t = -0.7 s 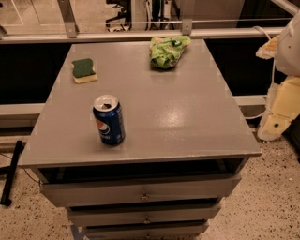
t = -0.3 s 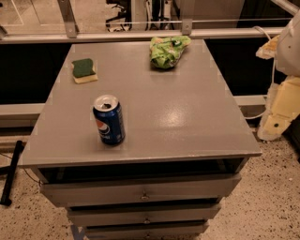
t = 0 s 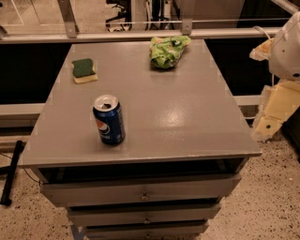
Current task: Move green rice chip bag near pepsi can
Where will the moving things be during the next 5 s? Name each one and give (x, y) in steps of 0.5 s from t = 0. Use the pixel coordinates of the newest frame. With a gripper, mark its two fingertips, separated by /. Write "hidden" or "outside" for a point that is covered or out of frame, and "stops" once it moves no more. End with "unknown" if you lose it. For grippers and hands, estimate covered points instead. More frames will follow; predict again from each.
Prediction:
robot gripper: (257, 138)/(251, 56) (226, 121)/(230, 53) (208, 107)/(221, 49) (198, 96)/(217, 45) (187, 84)/(214, 41) (179, 67)/(205, 36) (172, 59)/(193, 35) (162, 57)/(180, 37) (159, 54)/(174, 39) (160, 53)/(172, 43) (163, 60)/(172, 49)

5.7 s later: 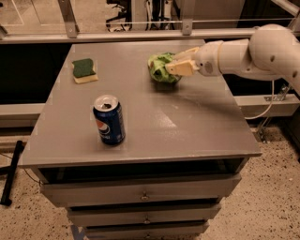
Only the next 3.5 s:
green rice chip bag: (165, 67) (161, 77) (158, 86) (151, 88) (151, 98) (153, 109) stops
robot gripper: (166, 68)/(173, 57) (166, 78)/(173, 66) (166, 88)/(173, 74) (159, 88)/(166, 74) (154, 101)/(166, 69) (156, 117)/(173, 65) (179, 120)/(197, 69) (197, 119)/(216, 72)

